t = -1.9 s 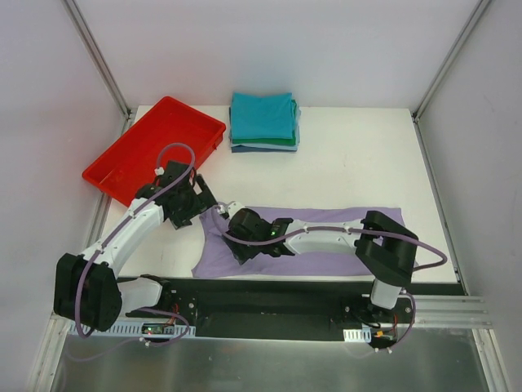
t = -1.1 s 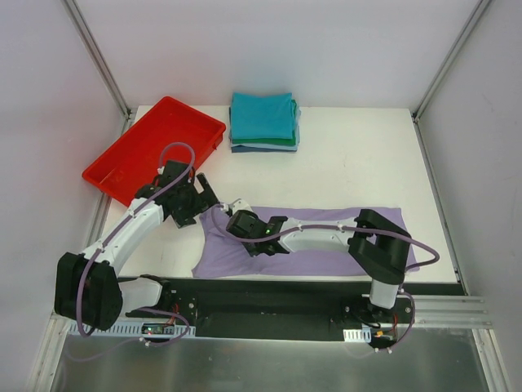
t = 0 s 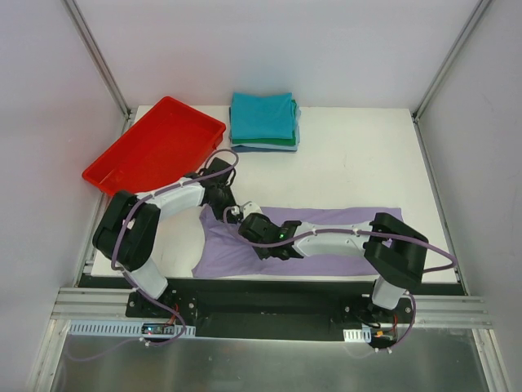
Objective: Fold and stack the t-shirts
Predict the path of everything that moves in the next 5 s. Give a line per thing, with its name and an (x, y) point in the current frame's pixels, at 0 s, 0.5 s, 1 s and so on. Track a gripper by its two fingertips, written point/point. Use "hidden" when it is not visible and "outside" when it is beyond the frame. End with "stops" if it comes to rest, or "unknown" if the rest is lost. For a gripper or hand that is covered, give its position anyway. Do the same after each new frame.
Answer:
purple t-shirt: (303, 242) (303, 242) (303, 242) (303, 244) (303, 244) (303, 244) (303, 241) (303, 230) stops
robot's left gripper: (240, 221)/(241, 221) (234, 218)/(234, 218) (223, 240)/(223, 240) (221, 258)/(221, 258) (202, 276)/(228, 266) (223, 241)/(249, 231) (230, 226)/(252, 211) (262, 185)/(283, 175) (311, 180)/(331, 173) (304, 172)/(325, 169) (220, 200)/(245, 195)
robot's right gripper: (261, 247)/(261, 247) (262, 249)/(262, 249) (264, 259)/(264, 258) (269, 264)/(270, 263) (265, 265)/(284, 246) (322, 221)/(349, 225) (331, 218)/(355, 227) (313, 233)/(336, 239) (276, 266)/(297, 264) (308, 232)/(333, 235) (293, 200)/(320, 202)

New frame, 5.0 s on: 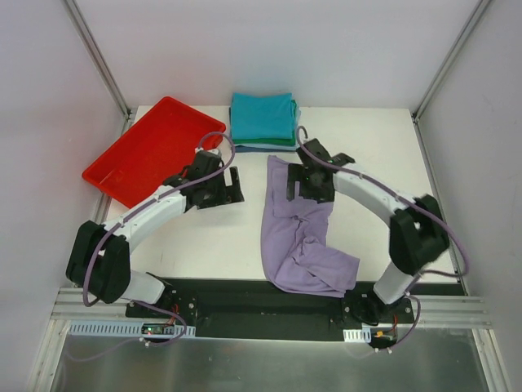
purple t-shirt: (303, 229) (307, 227) (325, 217) (354, 209) (360, 205) (360, 205) (355, 202) (345, 192) stops
robot's left gripper: (217, 202)/(243, 197) (204, 194)/(230, 187) (201, 193)/(227, 185) (206, 194)/(232, 187) (224, 191)/(248, 186) (231, 194)/(254, 189) (230, 195)/(253, 190) (232, 197)/(255, 193) (262, 223)/(283, 224) (273, 247)/(286, 247) (276, 250)/(276, 250)
robot's right gripper: (291, 199)/(318, 201) (295, 198)/(320, 199) (317, 160)/(339, 170) (362, 151)/(379, 167) (368, 145)/(387, 160) (346, 213)/(374, 222) (319, 230)/(345, 237) (301, 212)/(328, 218) (327, 253)/(354, 263) (331, 261)/(351, 267) (342, 270)/(344, 270)

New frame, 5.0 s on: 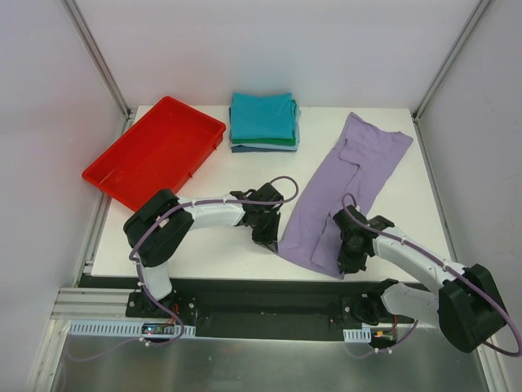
purple t-shirt: (345, 194) (340, 203) (330, 209) (327, 205) (335, 197) (339, 192) stops
robot's left gripper: (276, 249)/(276, 249) (267, 250)/(267, 250) (243, 248)/(243, 248) (246, 231)/(246, 231) (286, 185)/(286, 185) (306, 167)/(306, 167) (311, 165)/(312, 165) (308, 171)/(310, 171) (294, 178)/(316, 177) (254, 198)/(277, 194) (251, 200)/(273, 193)
robot's right gripper: (343, 271)/(344, 272) (337, 286)/(337, 287) (303, 296)/(303, 296) (298, 277)/(299, 277) (332, 242)/(332, 242) (355, 228)/(355, 228) (362, 217)/(362, 217) (360, 211)/(360, 212) (359, 186)/(381, 201) (317, 207)/(340, 213) (343, 178)/(367, 187)

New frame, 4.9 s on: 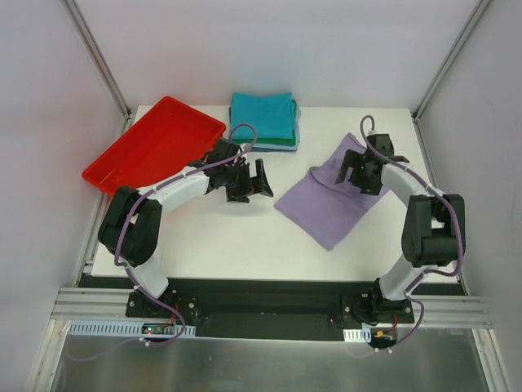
purple t-shirt: (340, 190) (340, 190) (340, 190) (340, 190) (340, 190) (341, 190) (330, 190) (324, 191) (319, 192) (286, 219) (263, 230)
robot's left gripper: (251, 200)/(273, 194) (252, 200)/(273, 194) (247, 202)/(268, 195) (246, 202)/(267, 195) (269, 210)/(286, 205) (282, 206)/(283, 206) (268, 206)/(268, 206) (260, 207)/(260, 207) (256, 208)/(256, 208) (225, 200)/(225, 200) (216, 193)/(216, 193)
robot's right gripper: (338, 181)/(361, 191) (315, 170)/(339, 172) (302, 174)/(324, 178) (335, 162)/(363, 165) (317, 227)/(341, 228) (321, 238)/(346, 238) (298, 250)/(319, 235) (298, 251)/(309, 240) (300, 253)/(301, 252) (251, 270)/(251, 270) (247, 267)/(247, 266)

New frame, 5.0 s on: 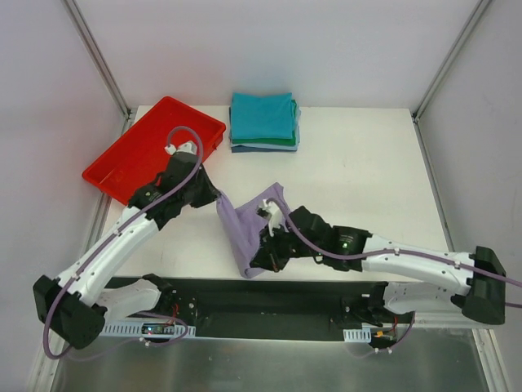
purple t-shirt: (261, 230) (270, 224) (274, 223) (275, 222) (276, 222) (277, 222) (270, 232) (269, 235) stops
robot's left gripper: (219, 193)/(219, 193) (258, 177)/(258, 177) (279, 181)/(280, 181) (278, 183)/(289, 182) (268, 191)/(293, 190) (255, 225)/(279, 220) (263, 250)/(288, 246) (235, 226)/(260, 220) (233, 230)/(245, 226) (237, 227)/(238, 227) (238, 227)/(238, 227)
robot's right gripper: (250, 264)/(251, 264) (294, 243)/(294, 243) (310, 244)/(310, 244) (318, 241)/(324, 242) (300, 234)/(320, 234) (293, 231)/(314, 236) (286, 198)/(307, 199) (294, 202)/(317, 203) (290, 230)/(311, 232) (286, 232)/(301, 233) (285, 233)/(288, 233)

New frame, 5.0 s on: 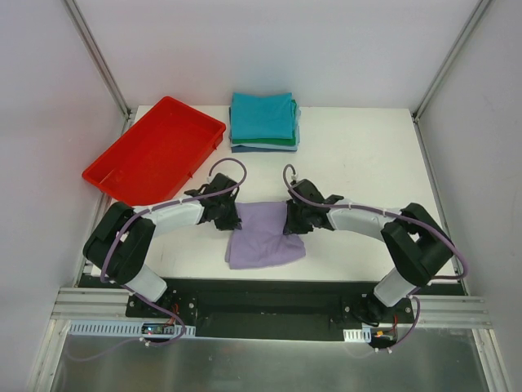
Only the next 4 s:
purple t-shirt: (265, 235) (268, 210) (271, 169) (267, 133) (264, 110) (264, 107) (264, 107) (264, 110) (264, 111)
robot's left gripper: (238, 227)/(238, 227) (240, 211)/(240, 211) (244, 158)/(244, 158) (241, 102)/(241, 102) (239, 98)/(239, 98) (238, 95)/(238, 95) (230, 88)/(240, 89) (211, 83)/(236, 83) (191, 134)/(217, 128)
robot's right gripper: (285, 233)/(288, 233) (291, 216)/(294, 215) (298, 165)/(301, 165) (293, 118)/(295, 118) (288, 112)/(291, 112) (287, 109)/(289, 109) (286, 108)/(302, 109) (298, 109)/(321, 113) (320, 160)/(344, 165)

